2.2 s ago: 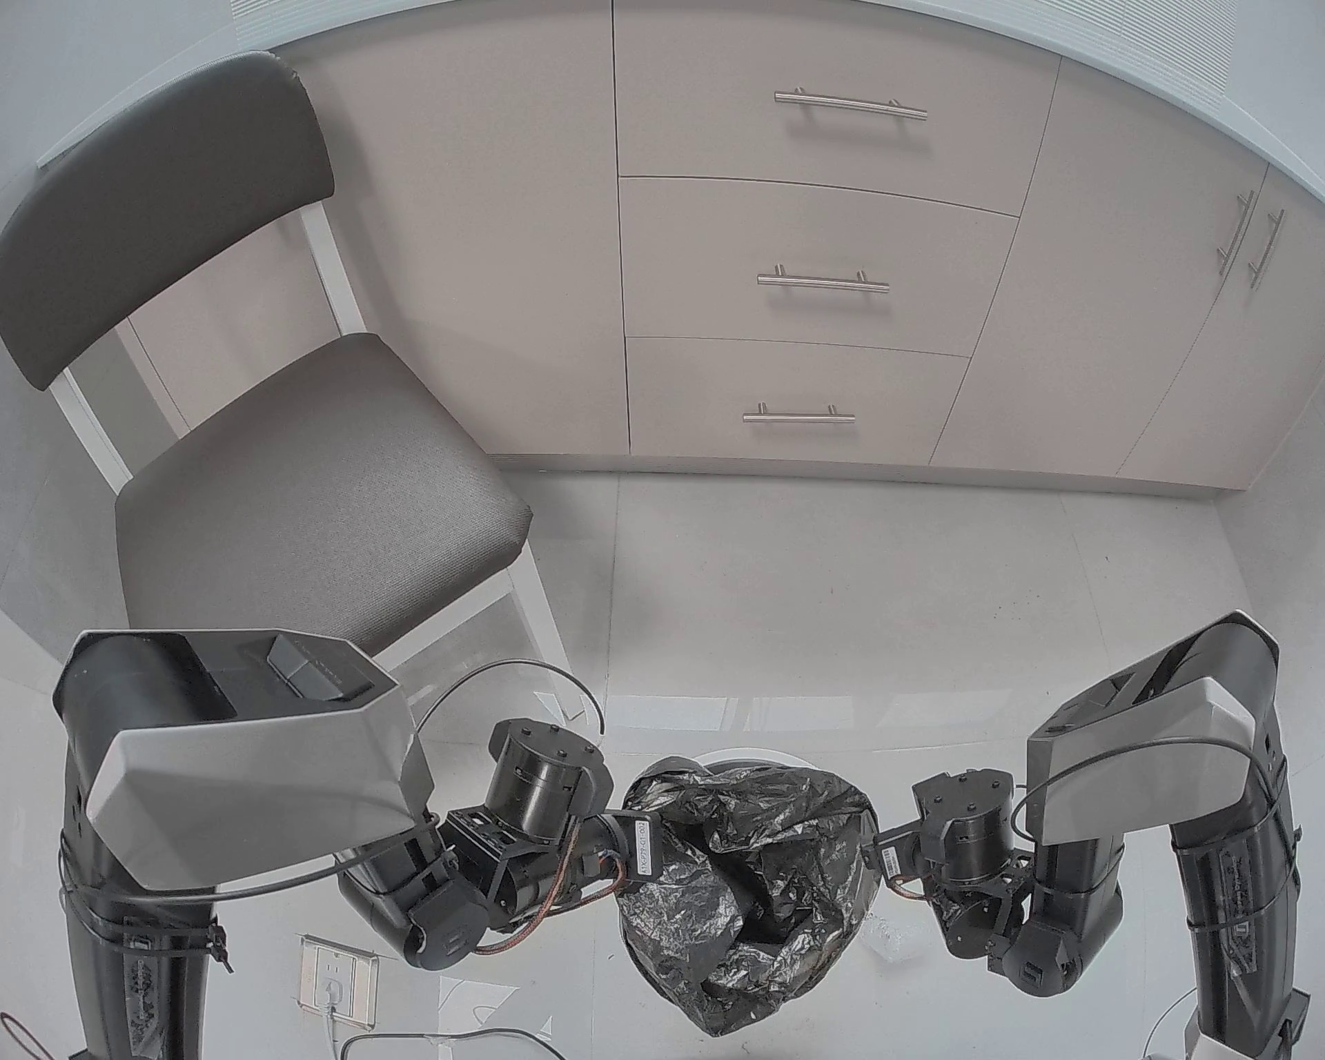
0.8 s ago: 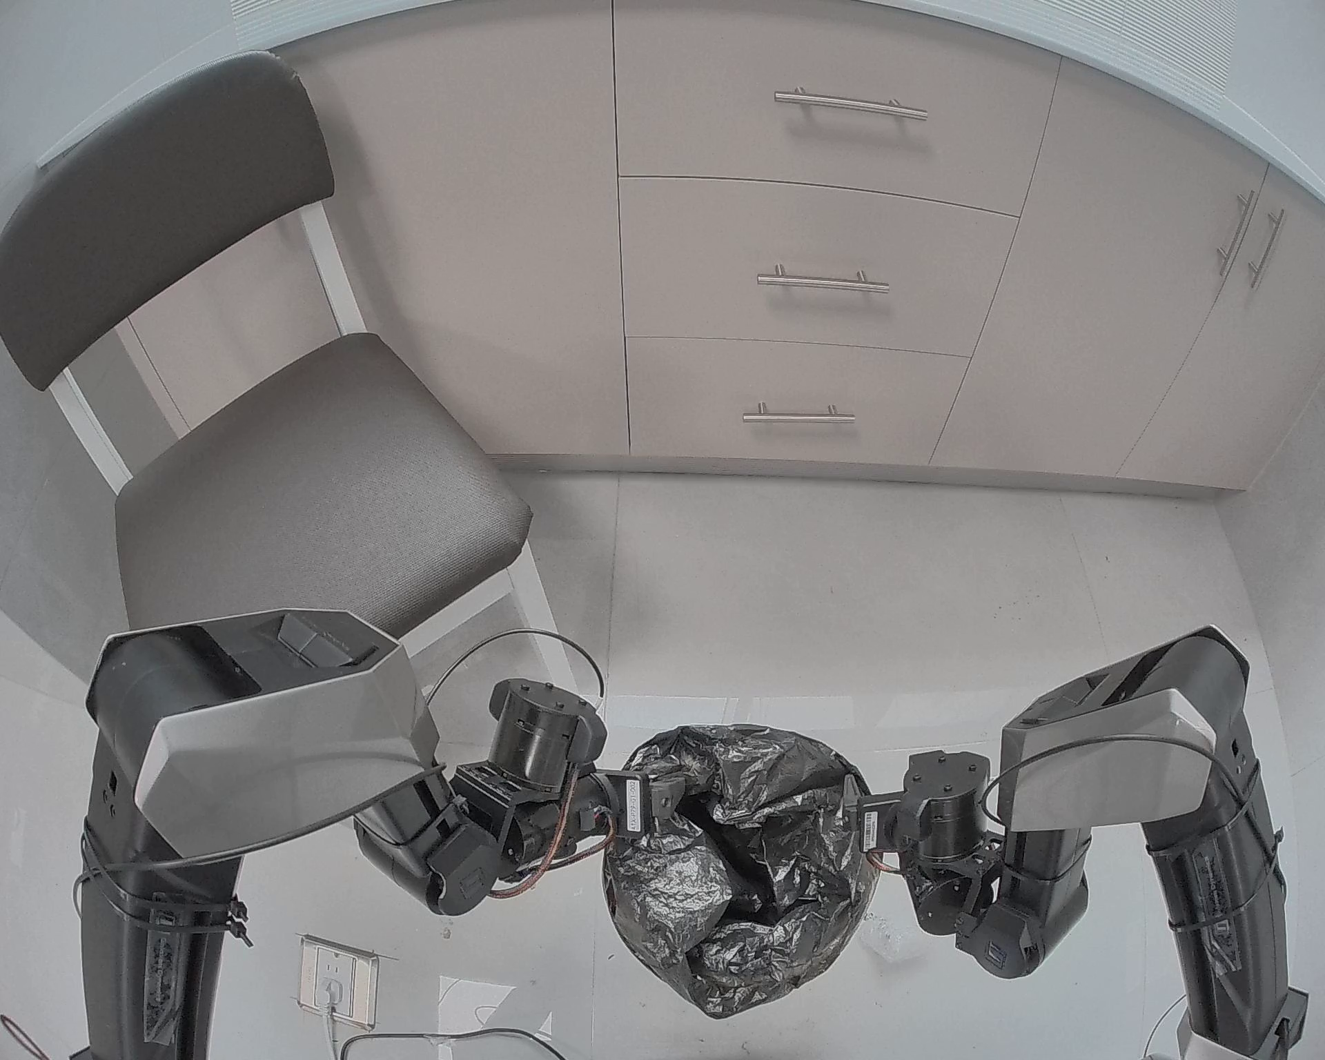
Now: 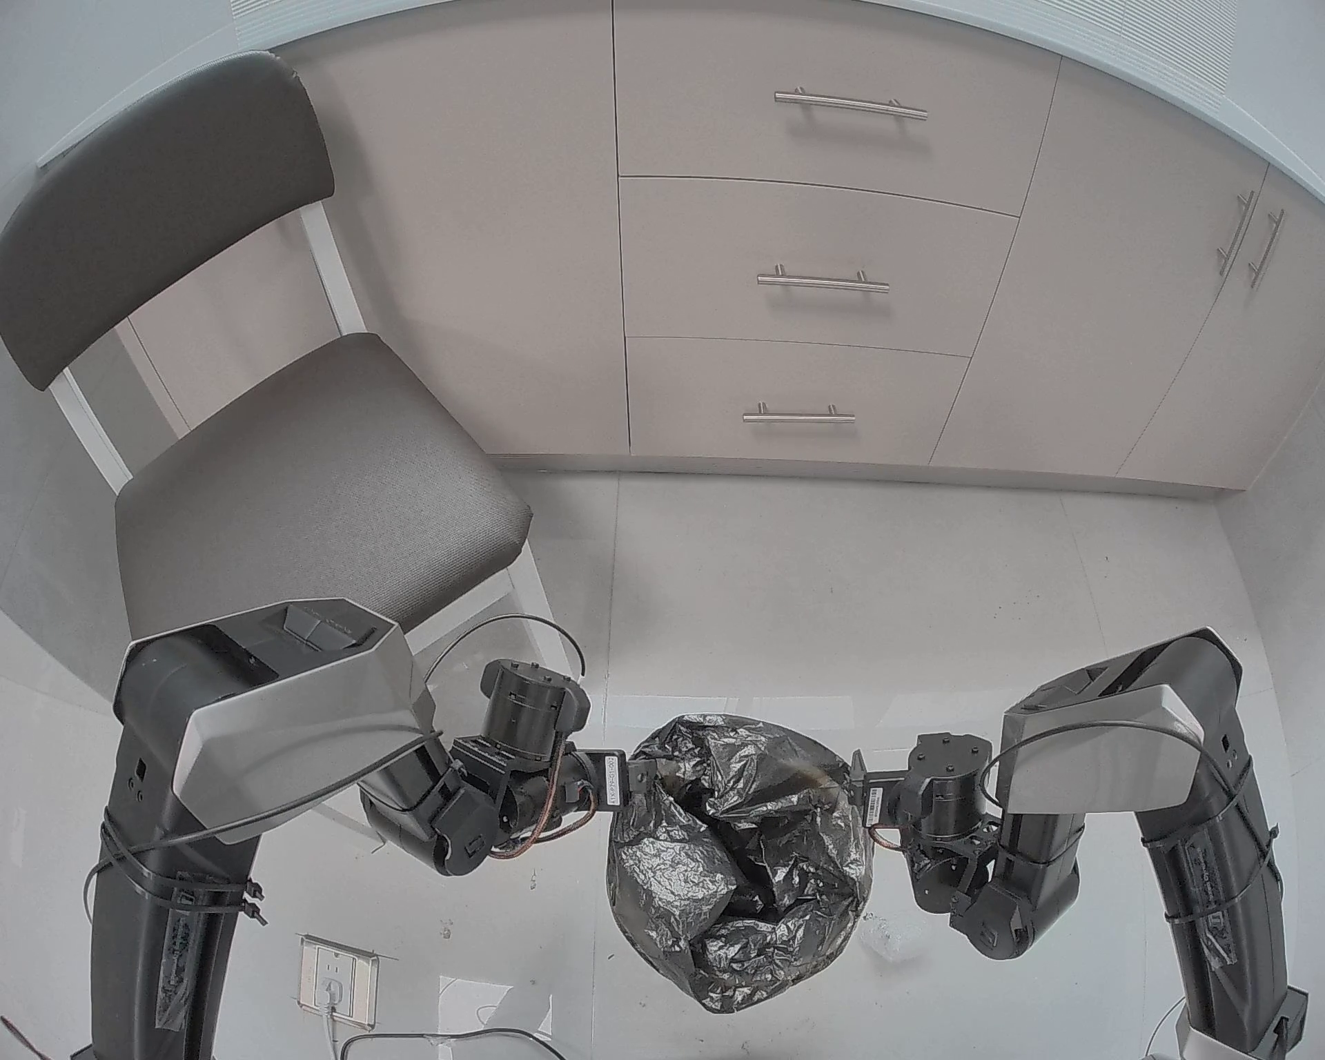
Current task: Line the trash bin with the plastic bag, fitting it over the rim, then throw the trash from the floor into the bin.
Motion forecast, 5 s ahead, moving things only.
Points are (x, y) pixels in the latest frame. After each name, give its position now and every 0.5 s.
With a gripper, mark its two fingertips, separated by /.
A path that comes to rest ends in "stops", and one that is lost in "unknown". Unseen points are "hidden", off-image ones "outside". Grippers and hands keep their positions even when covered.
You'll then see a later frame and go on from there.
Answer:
robot's left gripper: (561, 764)/(652, 766) (551, 772)/(641, 777) (551, 778)/(641, 784) (551, 778)/(641, 784) (551, 777)/(641, 784) (551, 778)/(641, 784) (551, 778)/(641, 784) (549, 769)/(640, 769) (566, 767)/(664, 768) (589, 810)/(686, 830) (583, 842)/(675, 876)
robot's right gripper: (866, 755)/(959, 748) (867, 748)/(960, 743) (771, 728)/(876, 708) (714, 748)/(818, 723) (735, 741)/(832, 722) (766, 730)/(859, 715) (798, 711)/(888, 700) (796, 733)/(890, 729) (764, 788)/(856, 783) (763, 784)/(853, 783) (763, 774)/(853, 775)

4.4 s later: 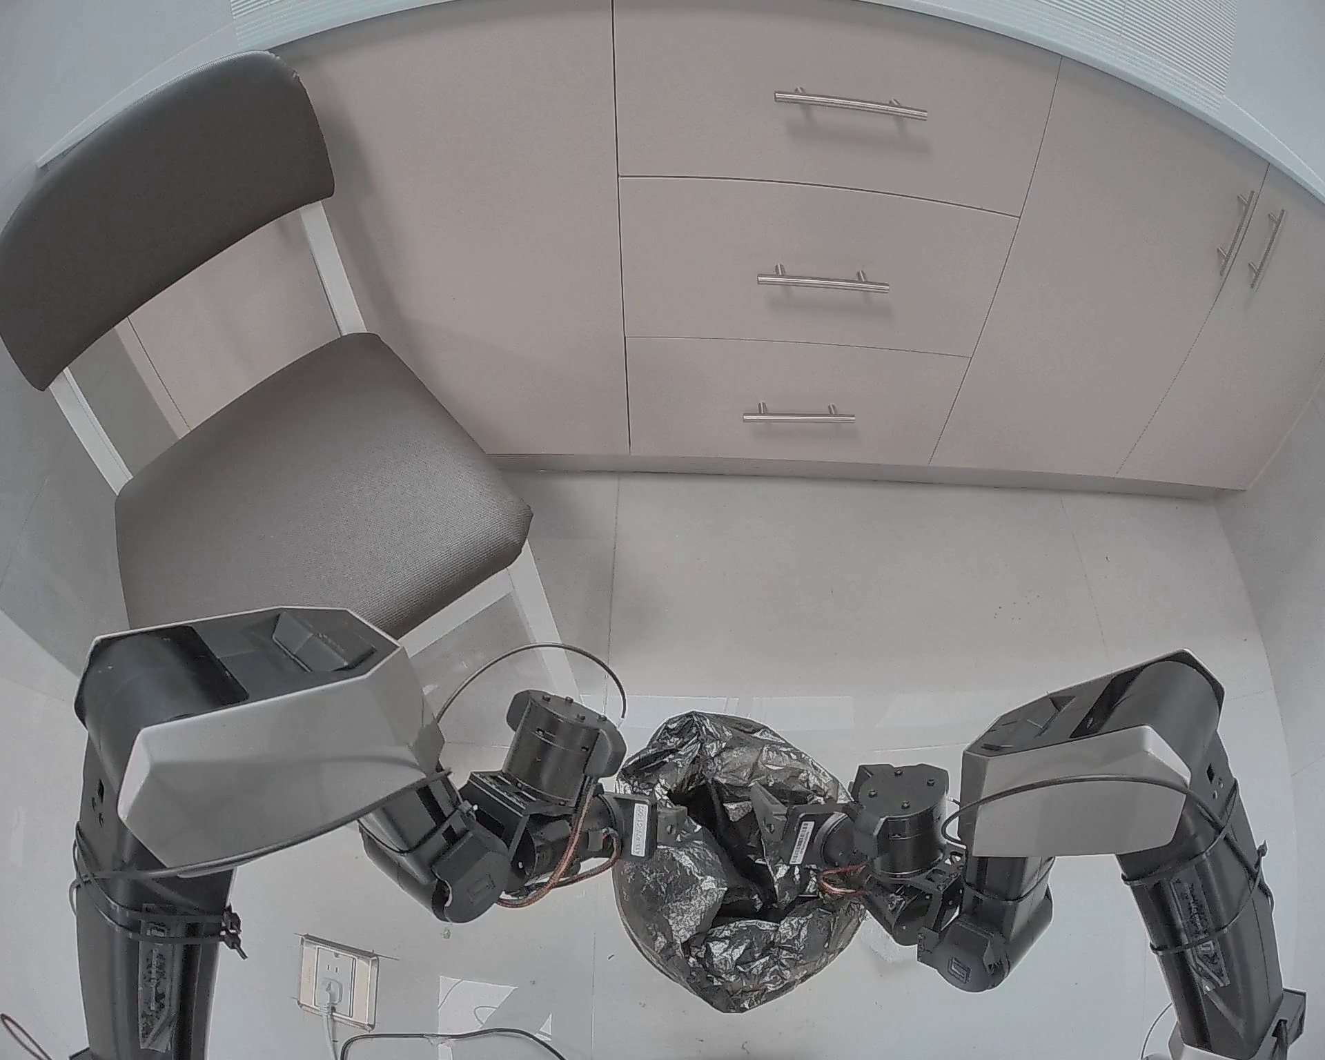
robot's left gripper: (583, 800)/(681, 814) (591, 833)/(684, 865) (552, 864)/(645, 898) (582, 818)/(682, 834) (592, 819)/(690, 837) stops
robot's right gripper: (762, 789)/(853, 786) (764, 775)/(854, 775) (763, 773)/(853, 774) (764, 776)/(853, 776) (760, 814)/(853, 792) (734, 771)/(828, 749) (732, 772)/(826, 751) (730, 791)/(823, 764) (749, 760)/(840, 740) (773, 738)/(863, 723) (793, 732)/(879, 720)

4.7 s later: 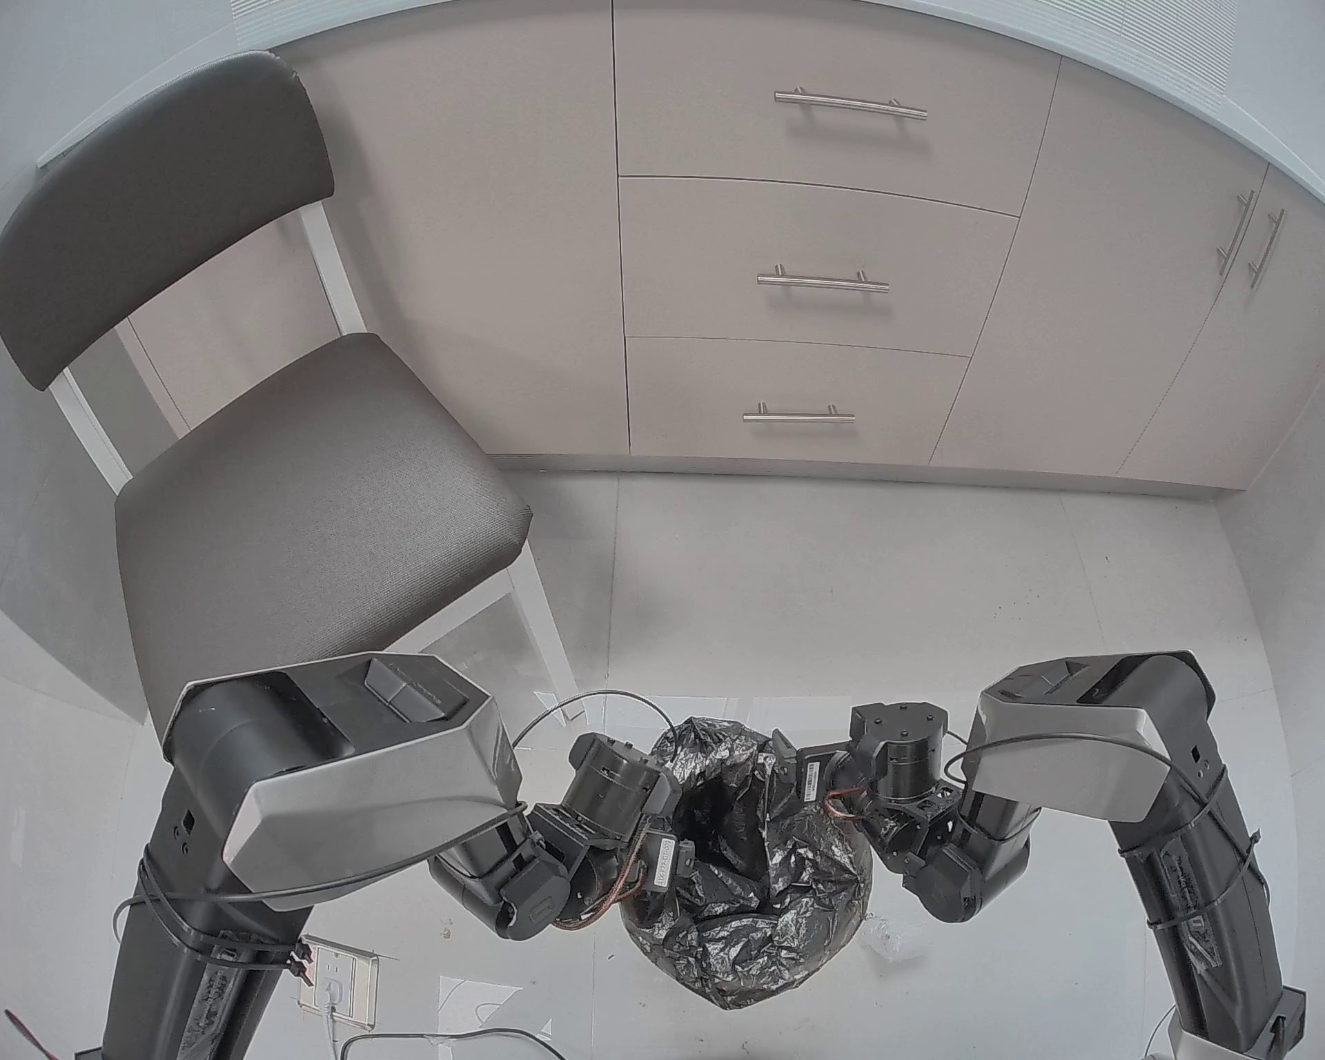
robot's left gripper: (590, 828)/(686, 847) (590, 828)/(686, 847) (590, 828)/(686, 847) (590, 828)/(686, 847) (586, 827)/(684, 844) (553, 774)/(668, 780) (270, 610)/(397, 614) outside/(87, 733) outside/(44, 876) (11, 889)/(88, 897) (35, 888)/(123, 920)
robot's right gripper: (782, 733)/(870, 720) (802, 727)/(888, 716) (778, 763)/(863, 738) (779, 779)/(862, 754) (795, 765)/(876, 743) (795, 761)/(877, 739) (792, 744)/(877, 722) (821, 648)/(911, 636) (843, 593)/(935, 586) (846, 595)/(939, 588) (861, 554)/(956, 551)

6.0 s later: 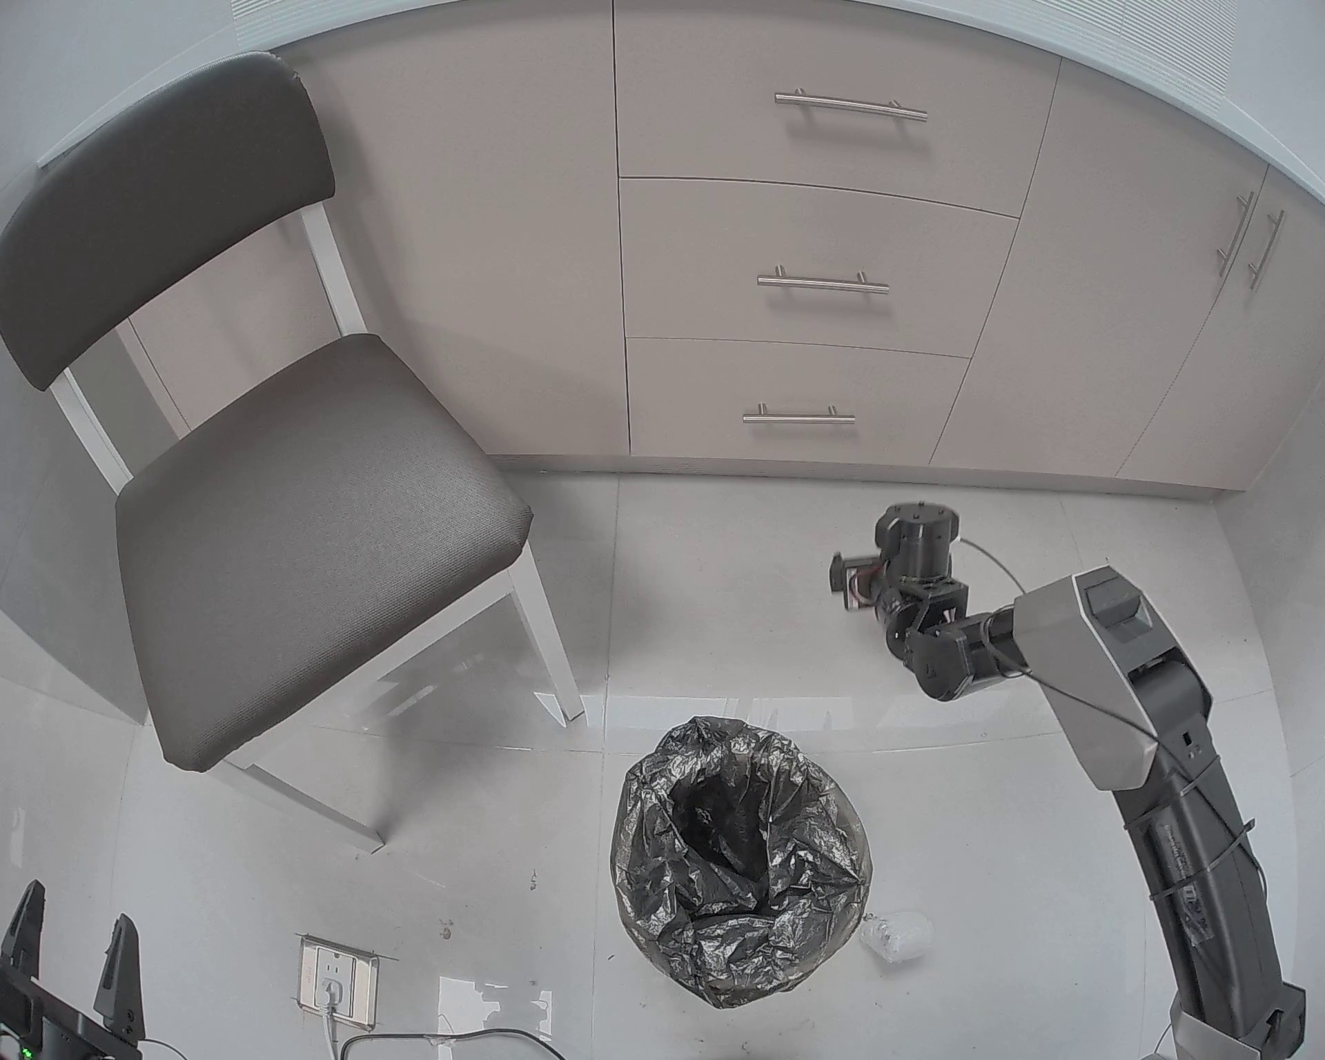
black plastic bag: (741, 861) (741, 861) (741, 861) (741, 861) (741, 861) (741, 861) (739, 830) (739, 799) (739, 768) (723, 774) (707, 779)
white crumpled paper: (896, 938) (896, 938) (896, 938) (896, 938) (896, 938) (896, 938) (896, 913) (897, 885) (898, 857) (888, 863) (878, 868)
robot's left gripper: (41, 889)/(126, 920) (40, 888)/(126, 921) (42, 888)/(129, 922) (40, 888)/(127, 921) (62, 892)/(159, 945) stops
robot's right gripper: (845, 563)/(925, 553) (866, 780)/(933, 751) (859, 845)/(921, 808) (859, 872)/(920, 835) (853, 874)/(914, 836) (854, 873)/(915, 836) (852, 868)/(913, 831) (853, 869)/(913, 829) (862, 868)/(920, 825) (861, 868)/(918, 825) (848, 876)/(903, 828)

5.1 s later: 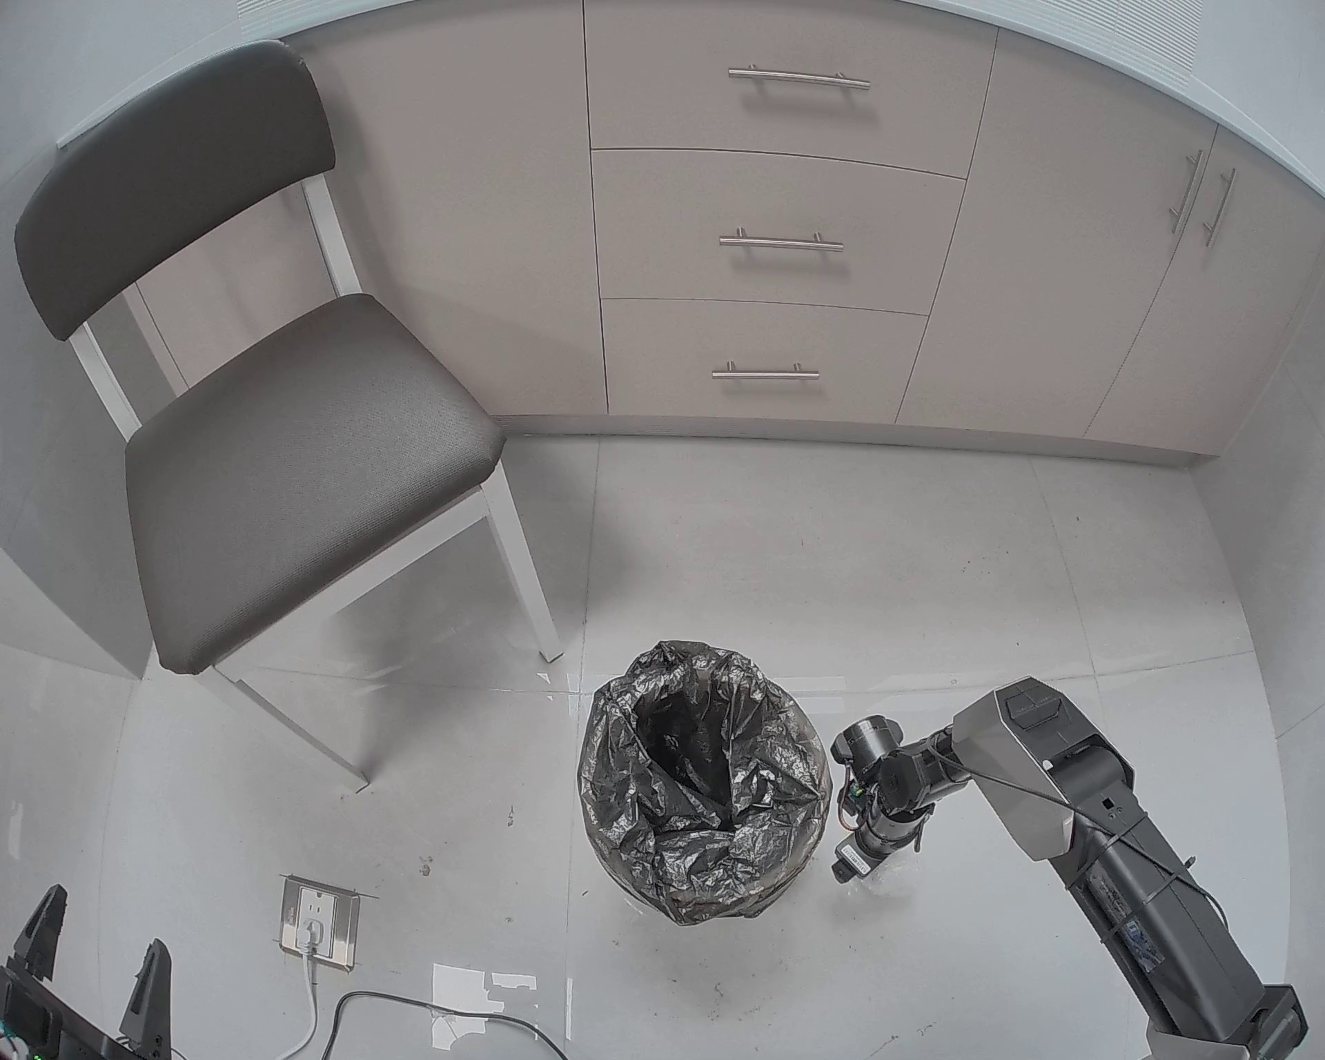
black plastic bag: (704, 780) (704, 771) (704, 759) stops
robot's right gripper: (848, 876)/(902, 828) (848, 876)/(902, 827) (848, 876)/(903, 827) (870, 863)/(924, 815) (865, 860)/(920, 812) (889, 839)/(895, 833) (887, 836)/(891, 832) (878, 827)/(882, 824) (877, 837)/(892, 824) (868, 850)/(925, 804) (874, 853)/(929, 804)

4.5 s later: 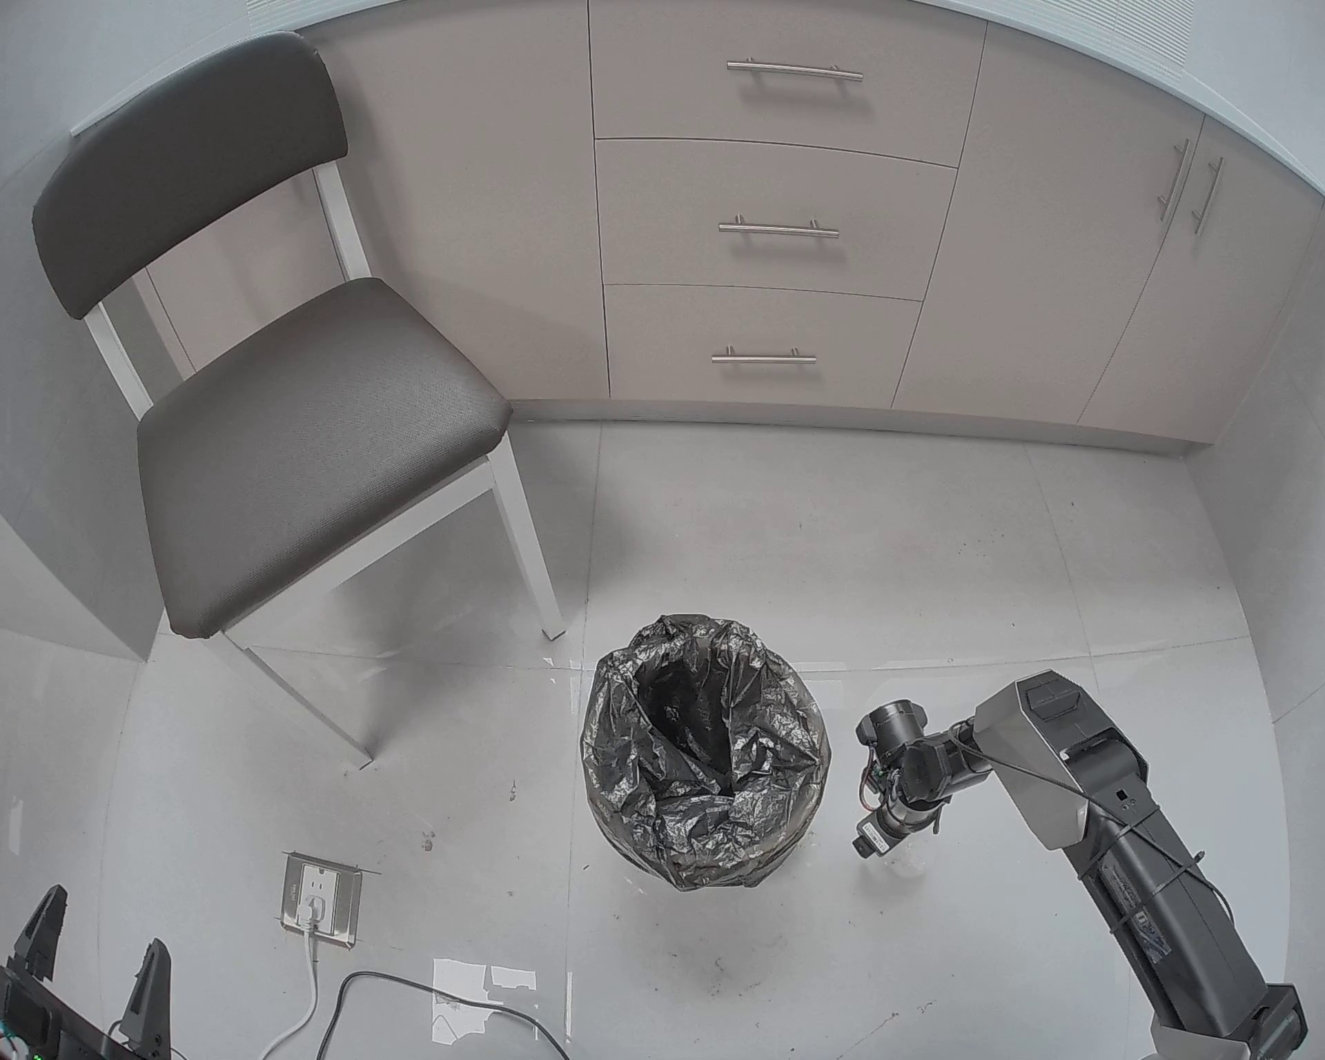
black plastic bag: (704, 752) (704, 752) (704, 752) (704, 752) (704, 752) (704, 752) (704, 752) (704, 752) (704, 752) (704, 759) (706, 794)
white crumpled paper: (894, 851) (894, 851) hidden (894, 851) (891, 851) (892, 851) (894, 793) (852, 759) (810, 725) (773, 703) (756, 731)
robot's right gripper: (868, 850)/(925, 804) (874, 853)/(929, 804) (880, 871)/(934, 822) (896, 857)/(918, 838) (899, 852)/(910, 842) (899, 856)/(910, 846) (901, 790)/(914, 781) (916, 657)/(931, 648) (868, 608)/(884, 594) (742, 680)/(758, 662) (722, 711)/(737, 693)

